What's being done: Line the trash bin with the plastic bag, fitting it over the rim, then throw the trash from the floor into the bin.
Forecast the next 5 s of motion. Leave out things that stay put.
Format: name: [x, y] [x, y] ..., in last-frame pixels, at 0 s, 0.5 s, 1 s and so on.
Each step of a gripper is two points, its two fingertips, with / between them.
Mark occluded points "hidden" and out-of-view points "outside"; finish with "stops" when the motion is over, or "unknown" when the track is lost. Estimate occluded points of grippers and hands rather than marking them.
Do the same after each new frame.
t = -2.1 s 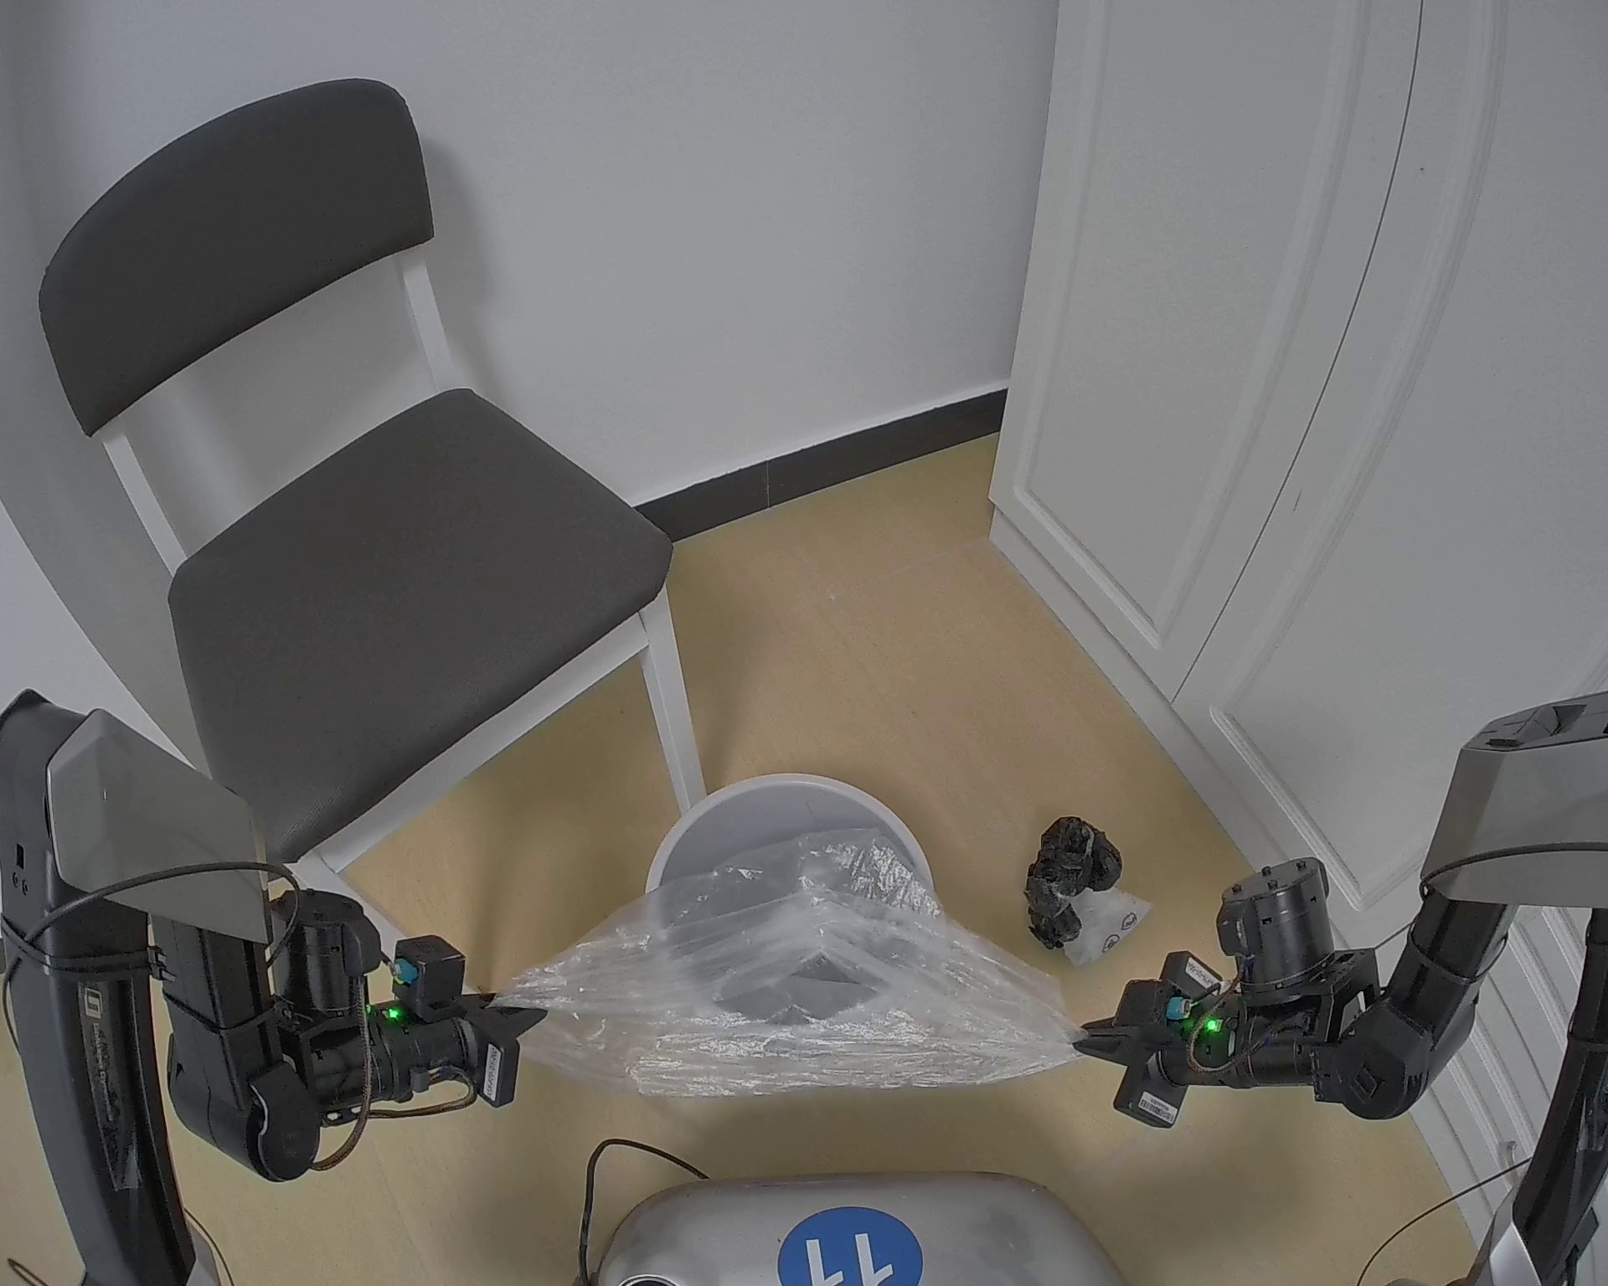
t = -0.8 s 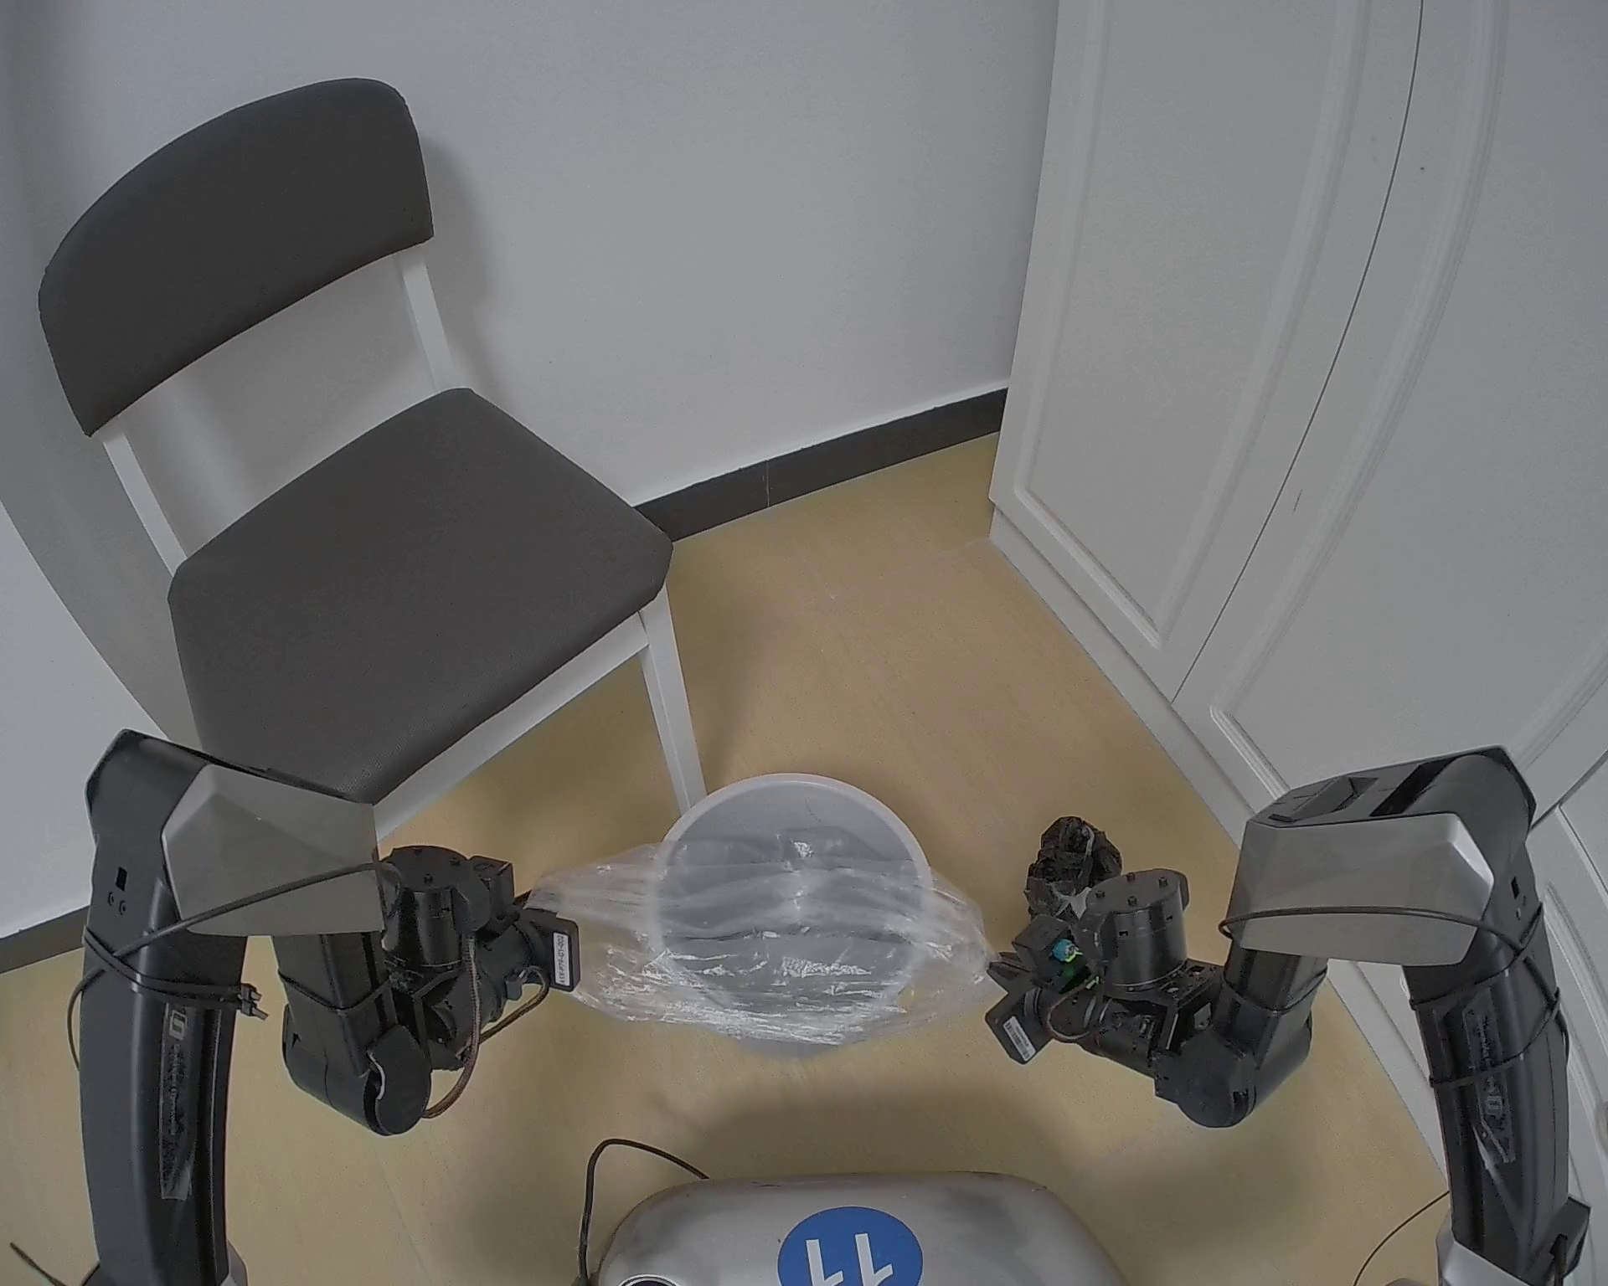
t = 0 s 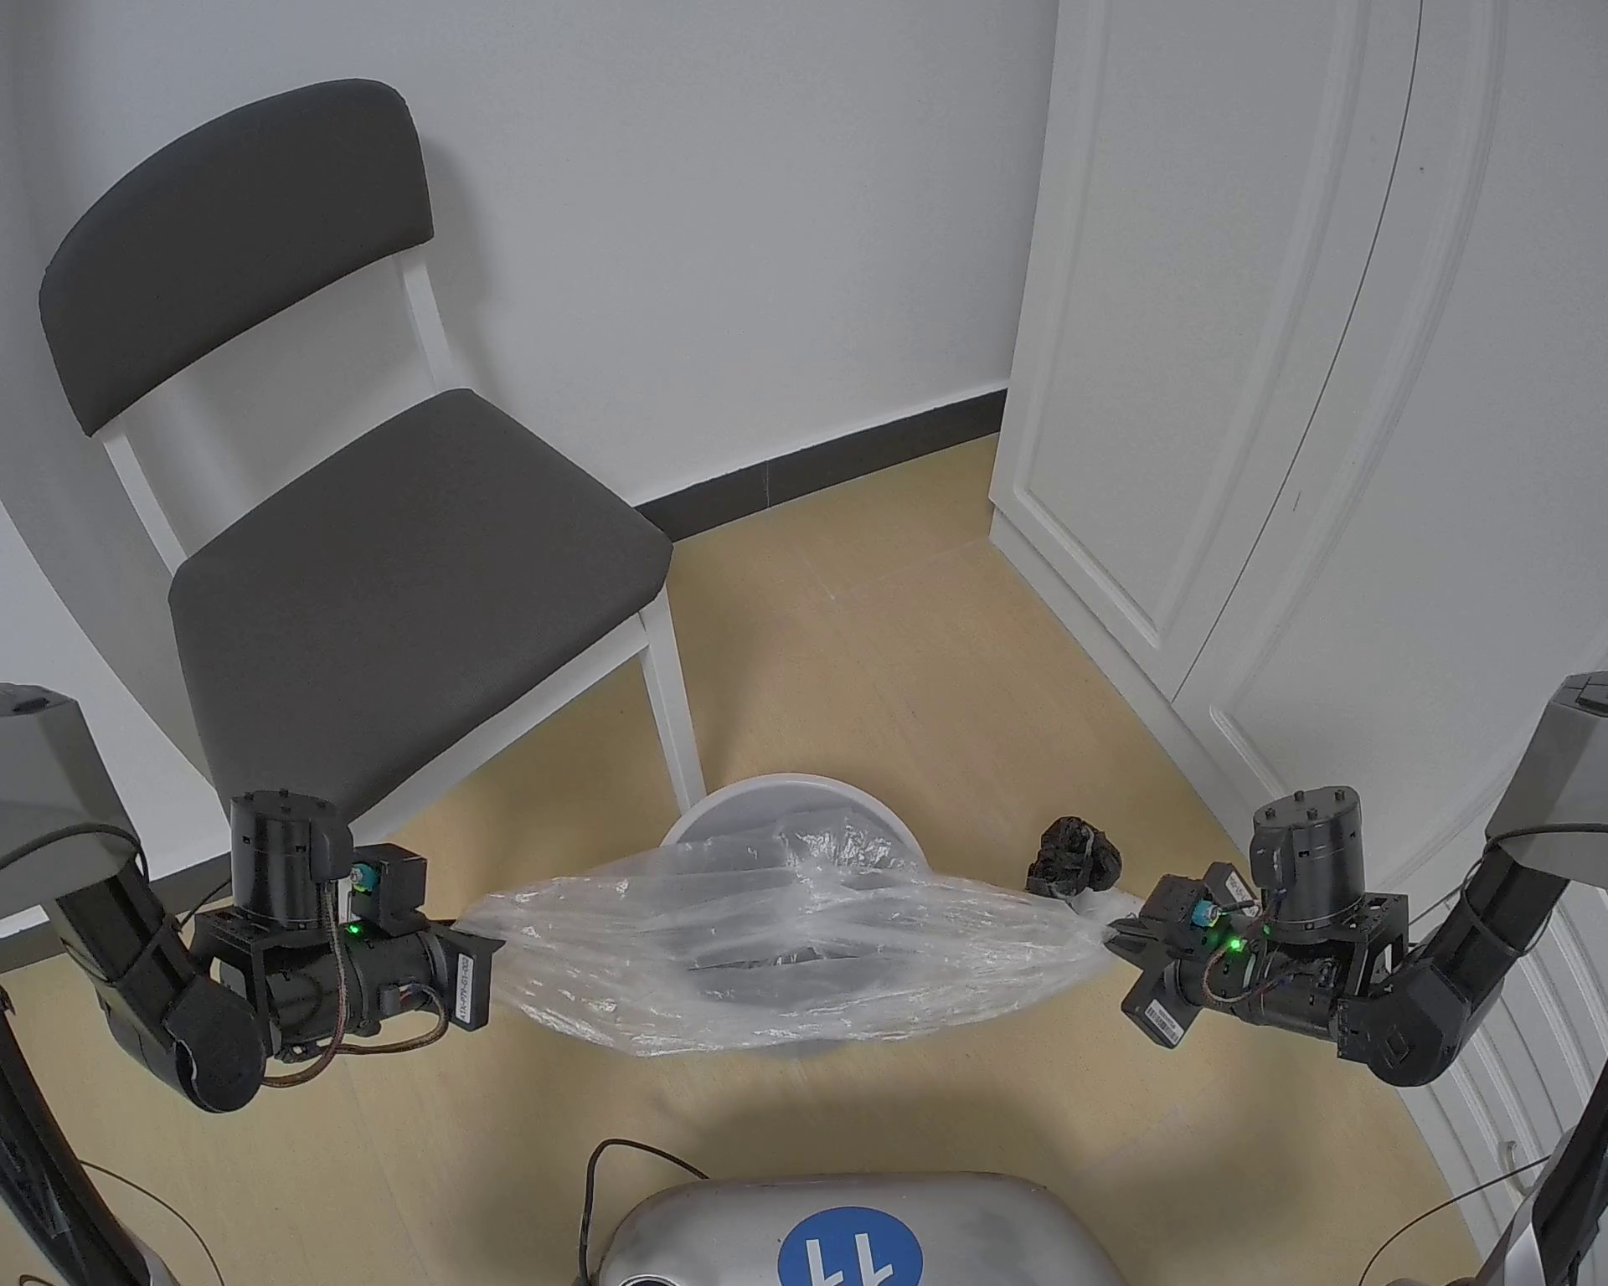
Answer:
robot's left gripper: [495, 929]/[502, 932] [505, 978]/[511, 981] [523, 1031]/[528, 1034] [524, 972]/[530, 975] [528, 1000]/[534, 1002] [522, 1023]/[528, 1026] [542, 981]/[548, 984] [546, 996]/[552, 999] [553, 1002]/[559, 1004] [516, 983]/[617, 1037] [507, 982]/[610, 1044]
robot's right gripper: [1109, 938]/[1113, 932] [1129, 965]/[1133, 959] [1106, 986]/[1109, 980] [1052, 942]/[1056, 937] [1038, 974]/[1042, 969] [1063, 993]/[1067, 988] [1047, 978]/[1051, 973] [995, 1046]/[1059, 945] [991, 996]/[1050, 910] [938, 891]/[1021, 823] [922, 870]/[977, 753]

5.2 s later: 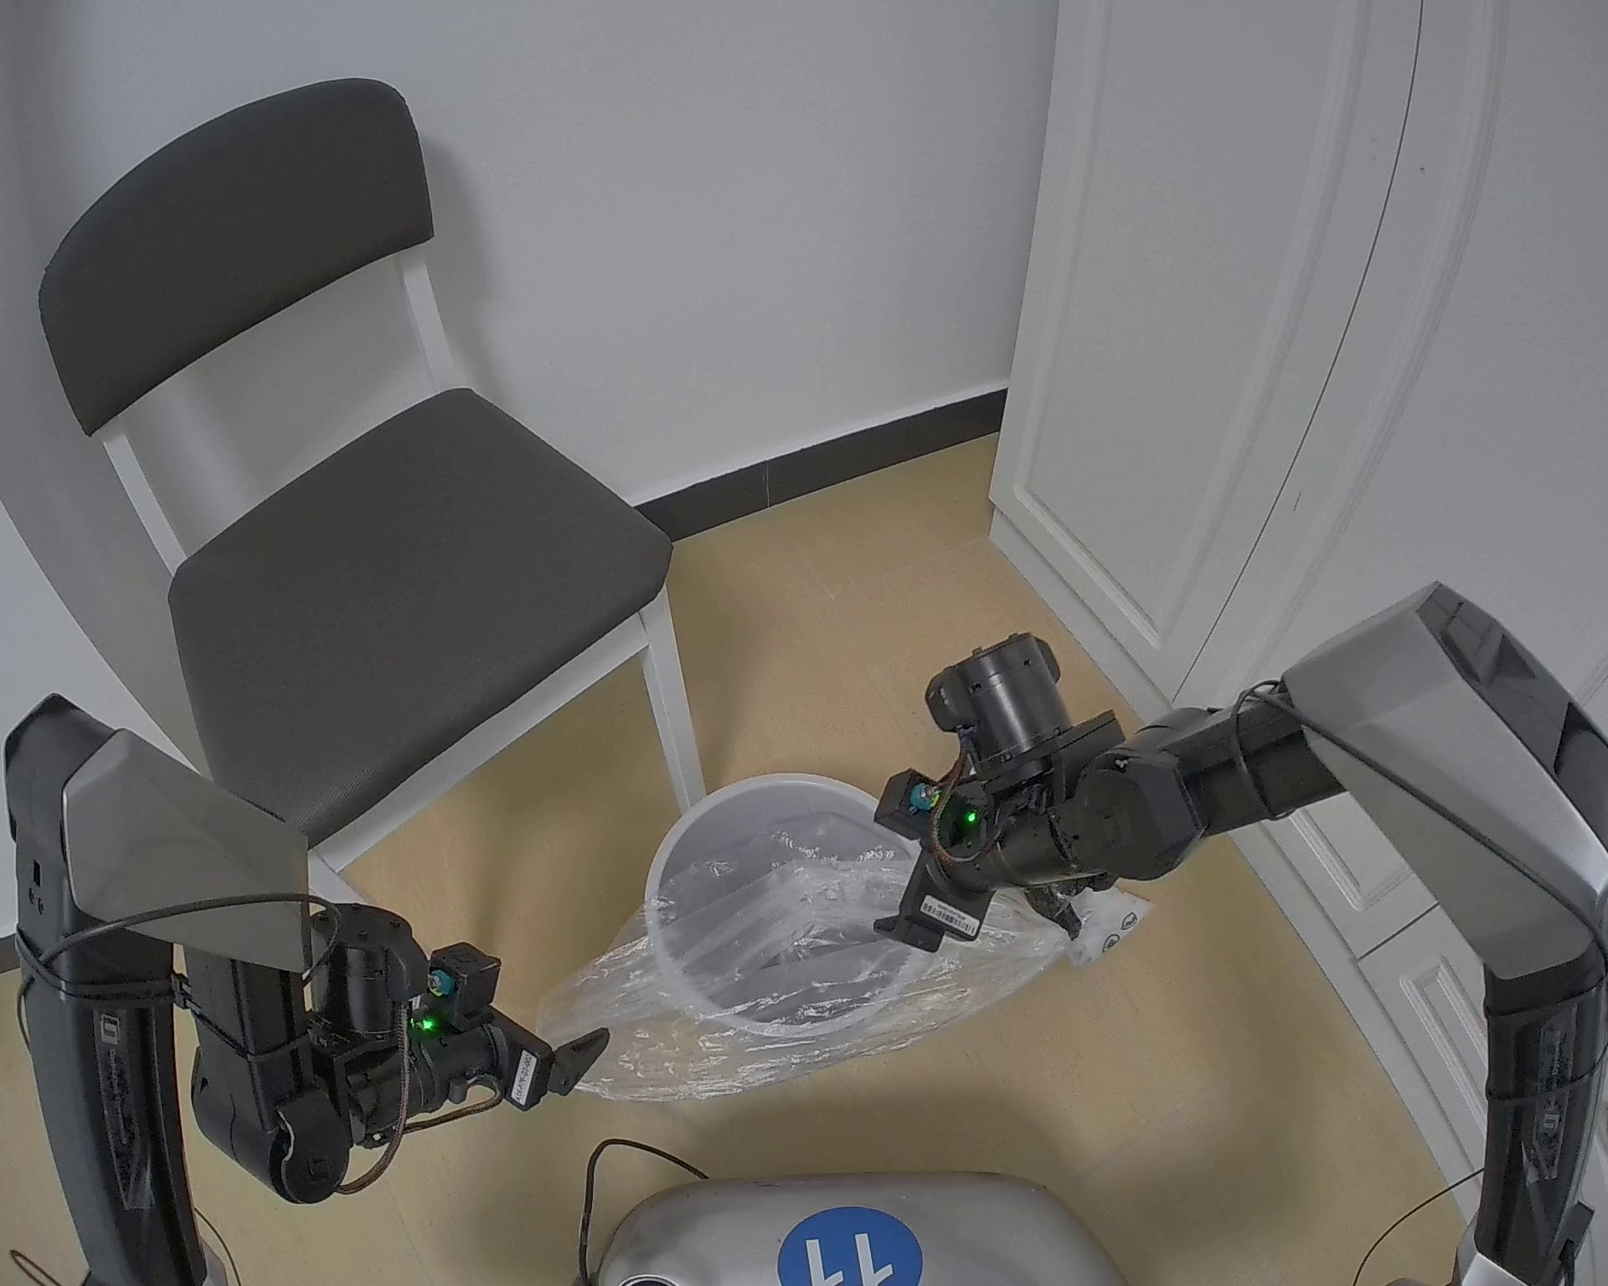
clear plastic bag: [799, 964] [799, 964] [800, 956] [796, 942] [784, 924] [776, 909] [786, 906] [796, 904] [803, 901] stops
robot's left gripper: [497, 970]/[601, 1036] [483, 961]/[586, 1032] [479, 960]/[582, 1031] [478, 953]/[582, 1025] [477, 928]/[584, 1001] [491, 862]/[607, 937] [631, 873]/[760, 962] [677, 937]/[802, 1008] [604, 891]/[728, 944] [539, 828]/[659, 864] [497, 793]/[613, 820]
robot's right gripper: [884, 921]/[931, 801] [858, 942]/[903, 833] [866, 878]/[870, 869] [862, 755]/[866, 751] [816, 681]/[822, 679] [732, 709]/[835, 668] [763, 710]/[875, 676] [835, 769]/[942, 725] [843, 751]/[948, 710] [840, 807]/[938, 757] [863, 785]/[957, 744]

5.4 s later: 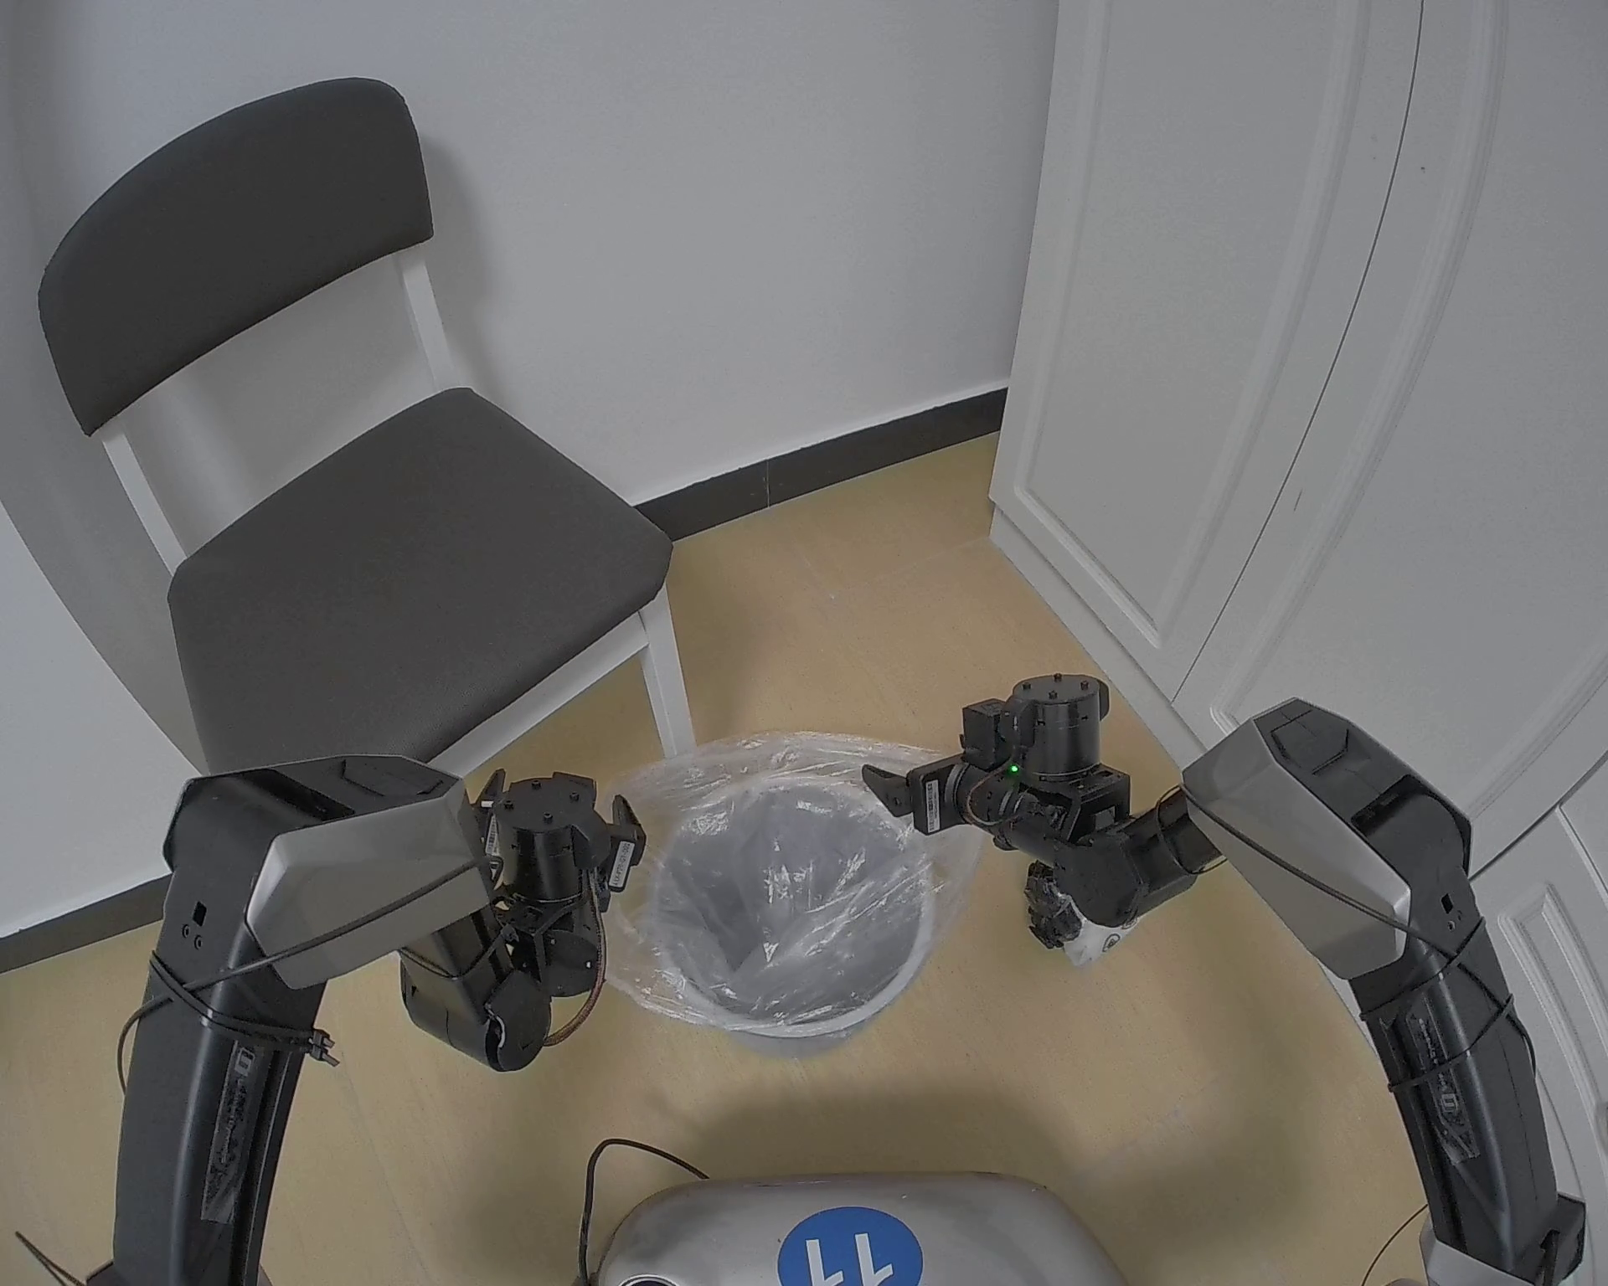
clear plastic bag: [794, 887] [794, 898] [793, 909] [789, 917] [787, 919] stops
robot's left gripper: [502, 780]/[614, 802] [509, 788]/[616, 808] [507, 819]/[610, 844] [498, 829]/[601, 851] [489, 837]/[600, 861] [476, 823]/[592, 845] [482, 843]/[598, 870] [495, 892]/[603, 926] [506, 904]/[608, 943] [488, 898]/[596, 931] [534, 857]/[655, 910]
robot's right gripper: [870, 770]/[962, 741] [873, 772]/[963, 752] [887, 785]/[974, 766] [896, 803]/[982, 785] [922, 788]/[1012, 758] [948, 866]/[1024, 827] [913, 850]/[992, 823] [905, 894]/[984, 872] [926, 863]/[1007, 838] [942, 775]/[1030, 741] [993, 800]/[1095, 800]

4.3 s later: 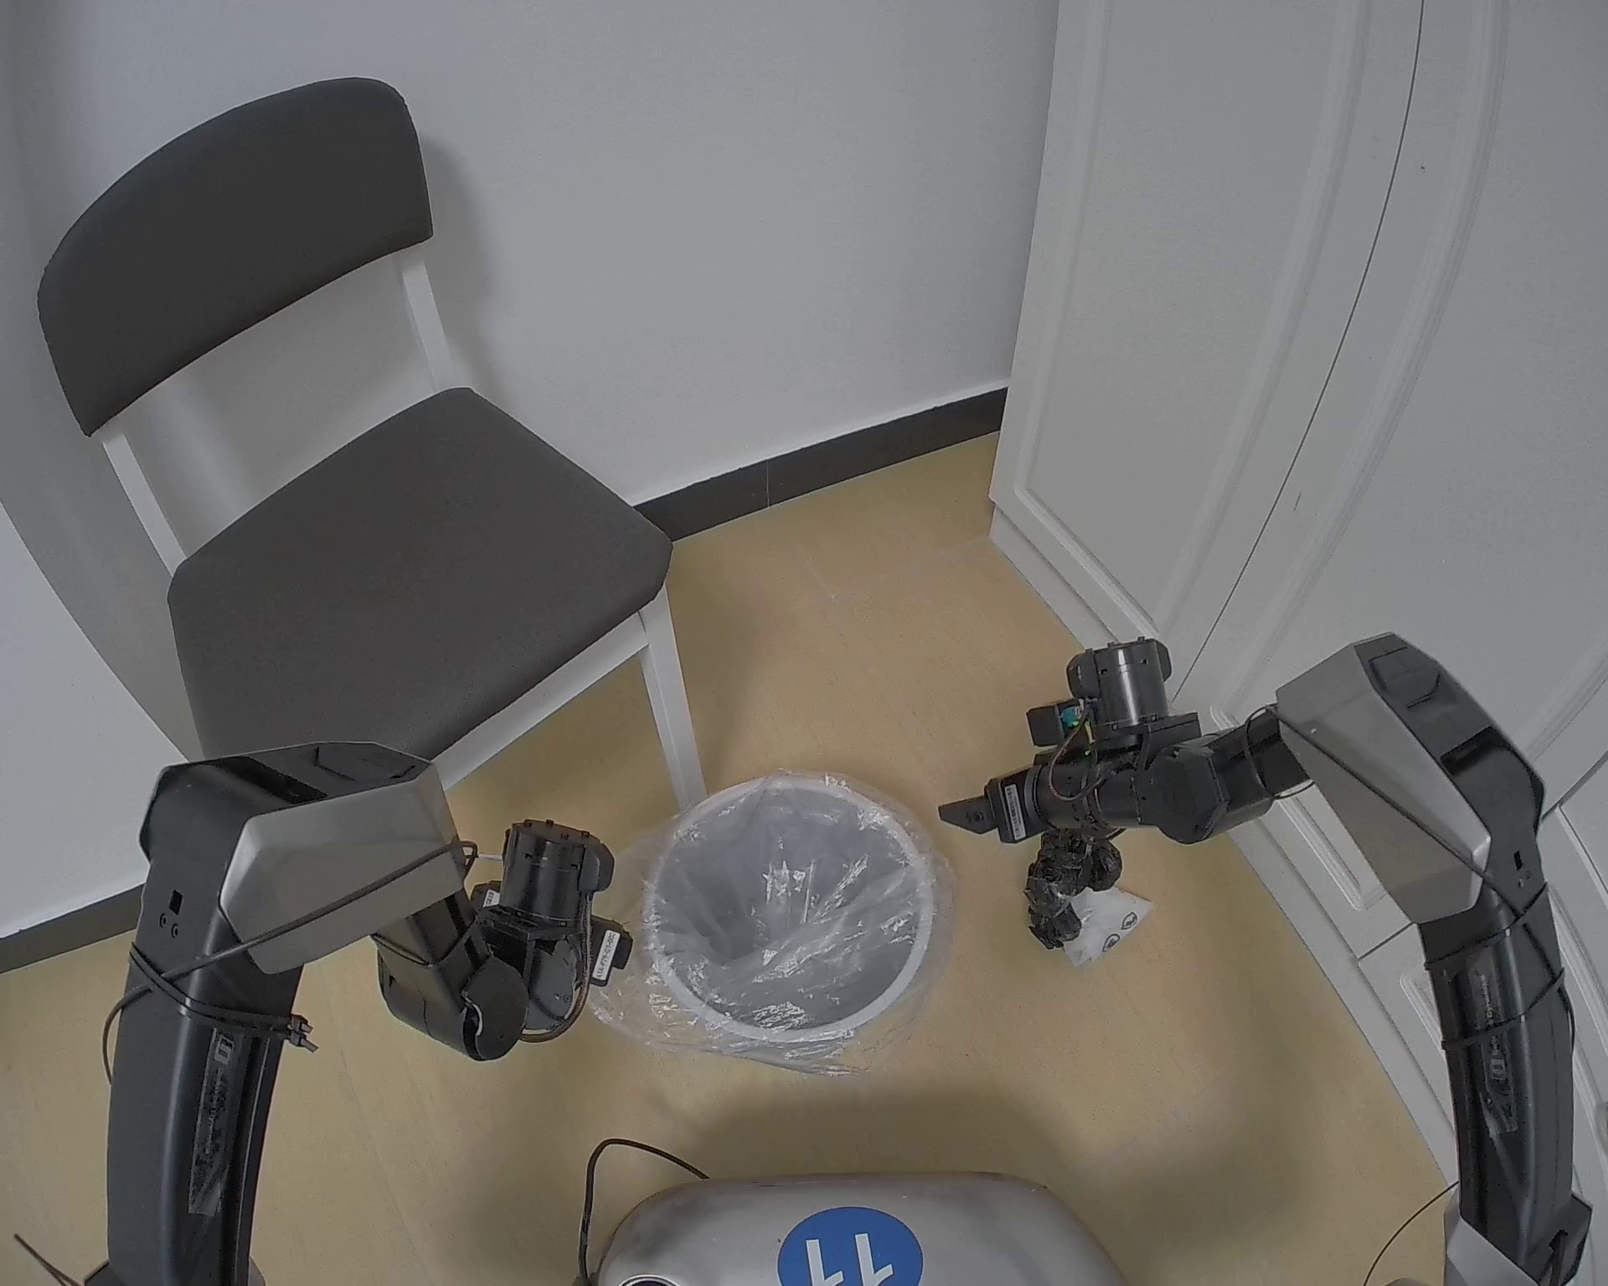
robot's left gripper: [505, 891]/[608, 926] [487, 875]/[603, 914] [656, 865]/[773, 934] [731, 900]/[834, 969] [748, 918]/[845, 985] [776, 937]/[823, 969] [799, 958]/[804, 962] [842, 1029]/[847, 1034] [872, 1044]/[877, 1048] [845, 1056]/[862, 1071] [818, 1002]/[917, 1076]
robot's right gripper: [945, 813]/[1029, 781] [959, 786]/[1055, 766] [1017, 822]/[1122, 828] [1019, 831]/[1126, 835] [1022, 831]/[1128, 835] [1027, 827]/[1133, 831] [1029, 829]/[1135, 834] [1031, 837]/[1137, 838] [1021, 862]/[1128, 857] [1007, 890]/[1114, 874] [980, 941]/[1088, 917]

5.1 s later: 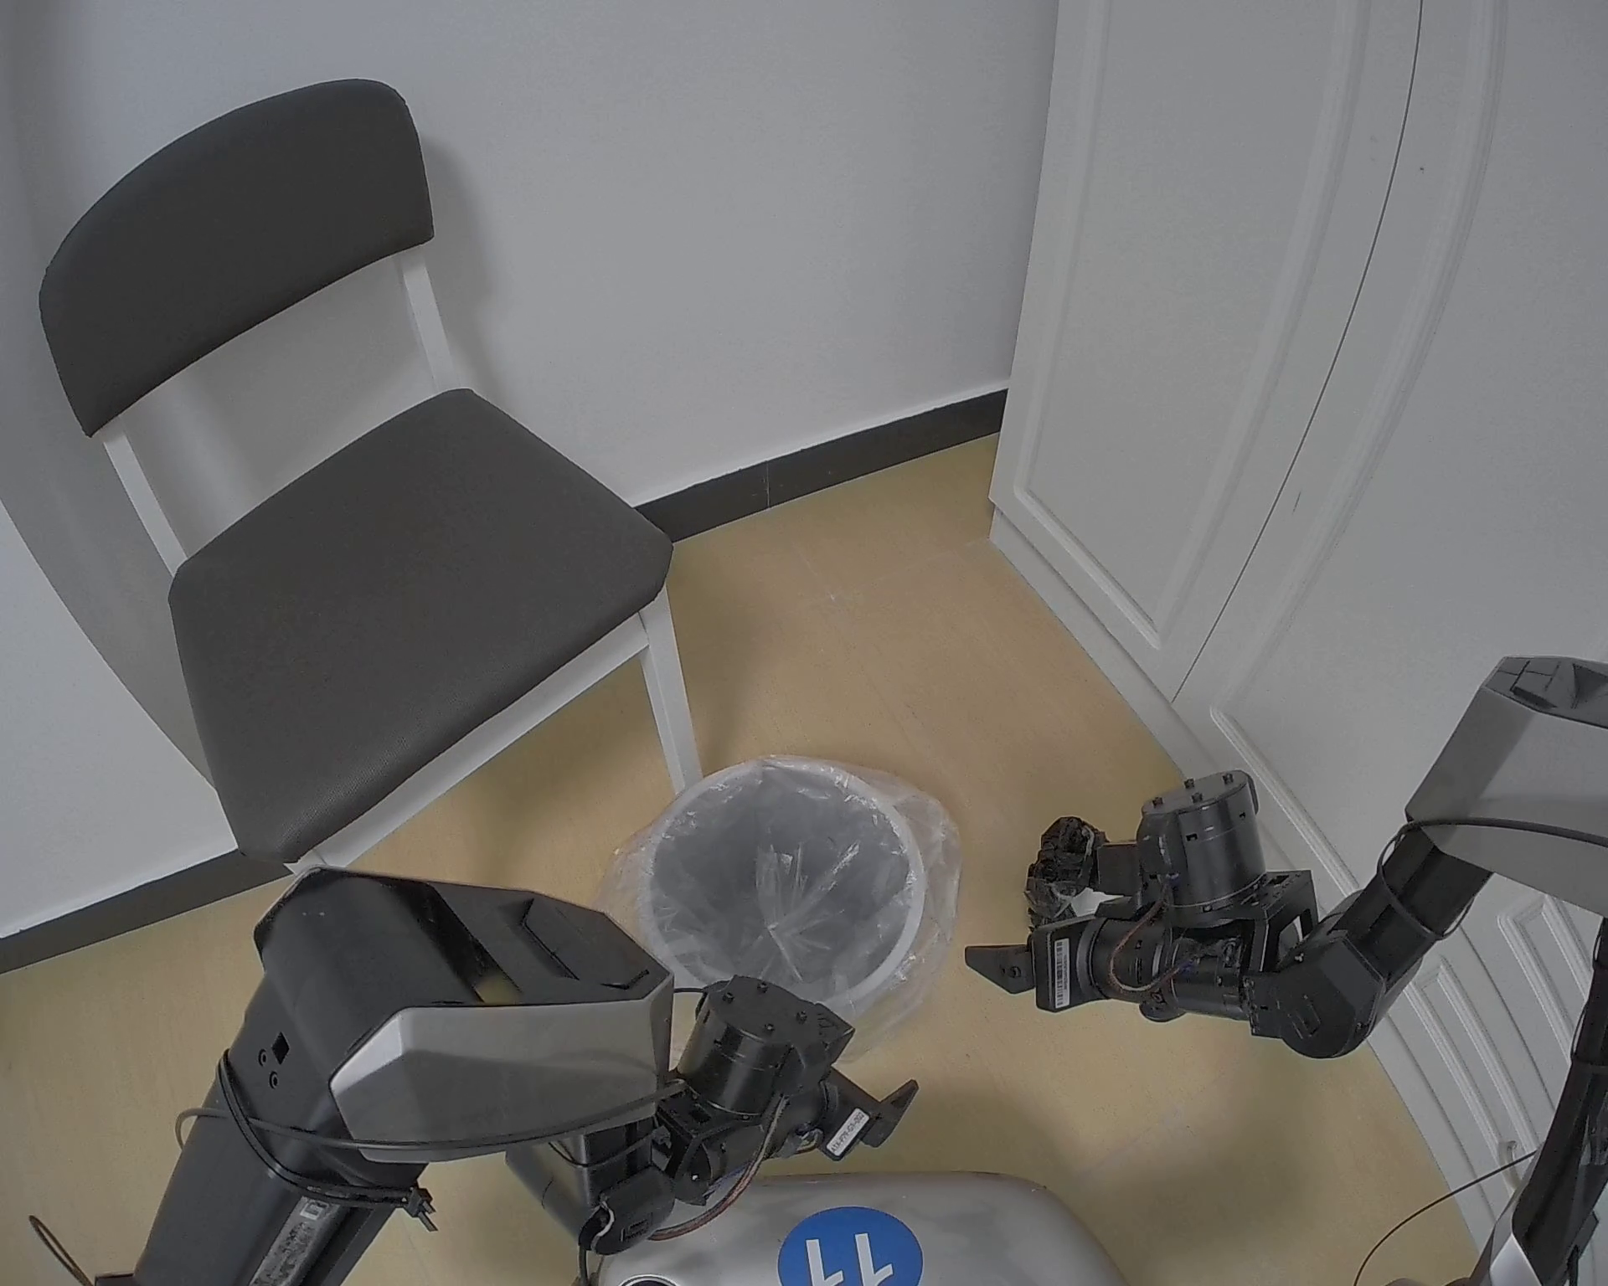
robot's left gripper: [809, 1008]/[908, 1083] [753, 972]/[862, 1041] [658, 894]/[779, 949] [563, 870]/[688, 909] [477, 889]/[598, 919] [510, 895]/[630, 928] [554, 926]/[675, 965] [545, 933]/[671, 965] [544, 920]/[672, 950] stops
robot's right gripper: [974, 952]/[1082, 925] [980, 979]/[1084, 954] [1010, 840]/[1107, 834] [987, 813]/[1078, 810] [915, 890]/[1001, 878] [919, 892]/[1005, 876] [966, 827]/[1055, 799] [869, 854]/[967, 803] [864, 908]/[956, 852] [879, 932]/[968, 870] [905, 956]/[987, 883]

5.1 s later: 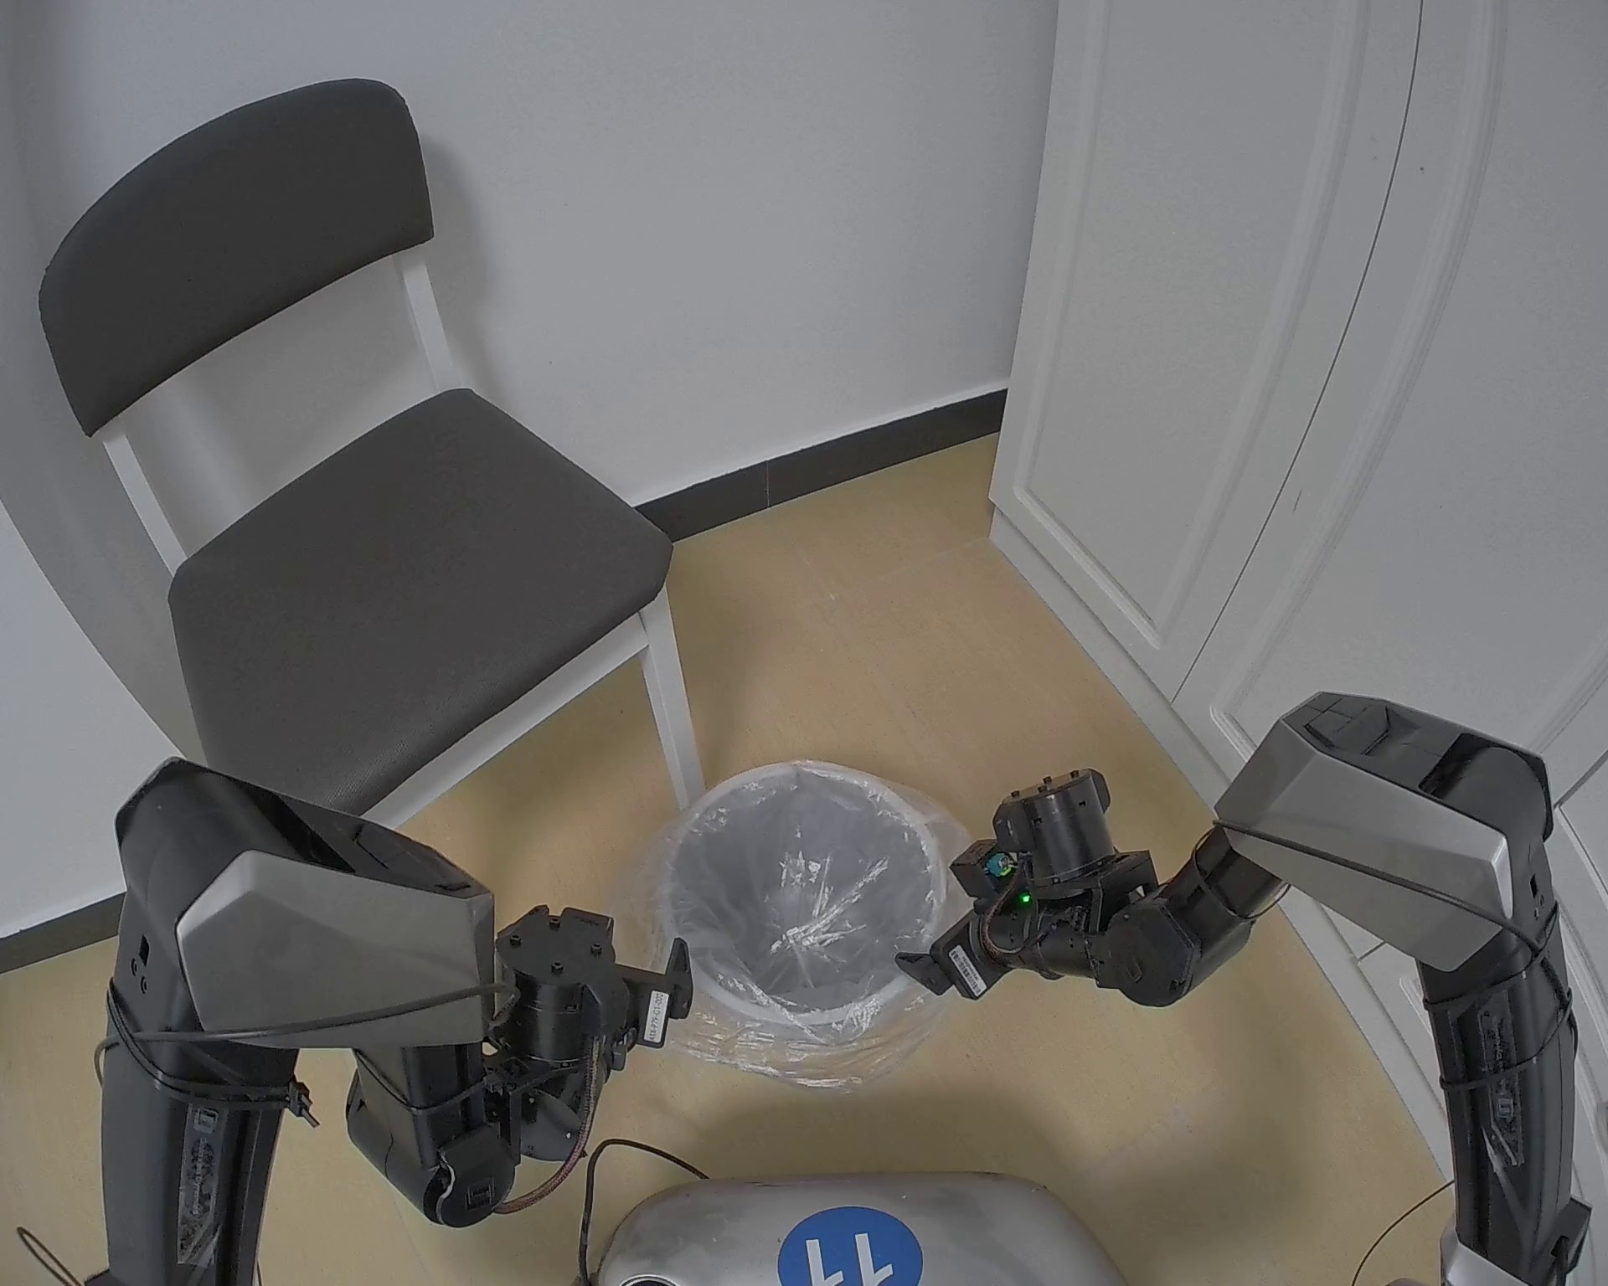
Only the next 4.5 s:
robot's left gripper: [546, 915]/[674, 945] [546, 914]/[675, 944] [546, 915]/[675, 946] [546, 916]/[675, 946] [547, 916]/[676, 946] [547, 917]/[675, 948] [546, 916]/[674, 946] [538, 914]/[667, 945] [486, 818]/[633, 845] [452, 766]/[613, 789]
robot's right gripper: [906, 957]/[988, 884] [893, 938]/[978, 864] [903, 969]/[981, 887] [906, 972]/[983, 890] [903, 978]/[981, 892] [911, 997]/[984, 907] [900, 975]/[977, 900] [907, 991]/[982, 902] [1002, 909]/[1073, 815] [1021, 814]/[1102, 758]

